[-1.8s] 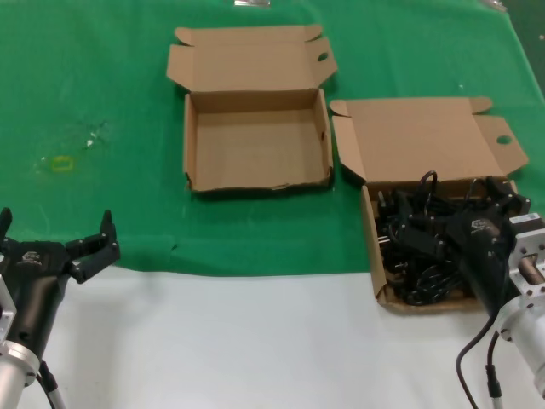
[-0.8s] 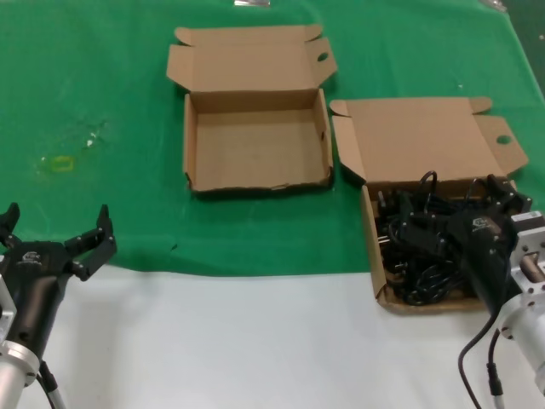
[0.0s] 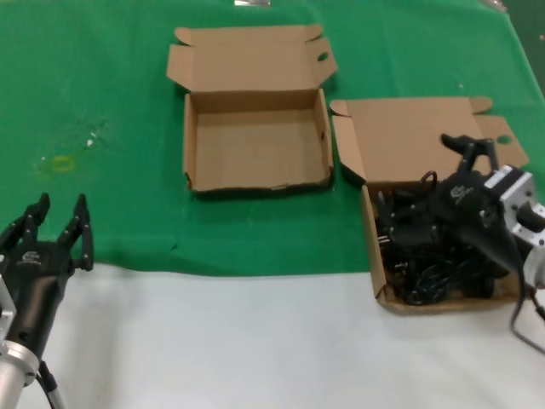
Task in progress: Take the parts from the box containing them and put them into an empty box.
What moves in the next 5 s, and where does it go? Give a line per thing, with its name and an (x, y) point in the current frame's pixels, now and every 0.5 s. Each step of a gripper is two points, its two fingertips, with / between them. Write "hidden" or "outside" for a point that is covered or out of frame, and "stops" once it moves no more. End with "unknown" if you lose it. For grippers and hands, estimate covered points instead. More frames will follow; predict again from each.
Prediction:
bundled black power cord: (440, 224) (440, 224) (440, 224) (440, 224) (440, 224) (440, 224) (442, 216) (443, 205) (425, 170) (357, 139) (318, 130)
robot's left gripper: (39, 205)/(77, 204) (50, 203)/(66, 202) (55, 202)/(62, 202) stops
robot's right gripper: (378, 199)/(443, 141) (403, 244)/(421, 161) (452, 272)/(429, 191) (464, 255)/(437, 180) (460, 253)/(435, 187) (448, 243)/(432, 200) (445, 236)/(437, 215) (448, 210)/(444, 198) (424, 178)/(422, 165) (358, 145)/(356, 132) (301, 136)/(299, 124)

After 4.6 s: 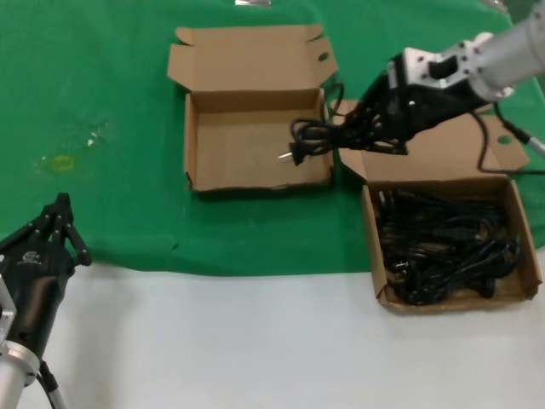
bundled black power cord: (342, 134) (311, 129) (281, 124) (262, 124) (261, 113) (266, 119) stops
robot's left gripper: (55, 202)/(62, 202) (55, 202)/(62, 202) (55, 202)/(62, 202) (55, 202)/(62, 202) (55, 202)/(62, 202) (55, 202)/(62, 202) (55, 202)/(62, 202) (49, 203)/(68, 202) (34, 206)/(80, 204) (13, 213)/(96, 210) (5, 216)/(101, 214)
robot's right gripper: (345, 143)/(343, 130) (292, 133)/(291, 121) (271, 127)/(270, 115) (262, 136)/(261, 124) (261, 121)/(261, 109) (259, 120)/(259, 98) (258, 123)/(259, 81) (257, 142)/(260, 75) (224, 192)/(243, 120) (215, 213)/(256, 149) (248, 212)/(307, 163)

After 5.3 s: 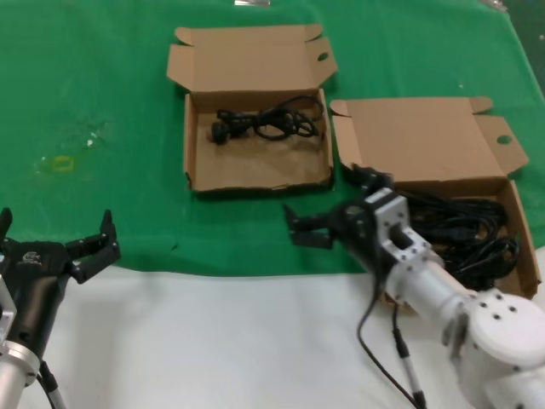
robot's right gripper: (287, 207)/(354, 169) (376, 201)/(454, 180) (405, 199)/(488, 182) stops

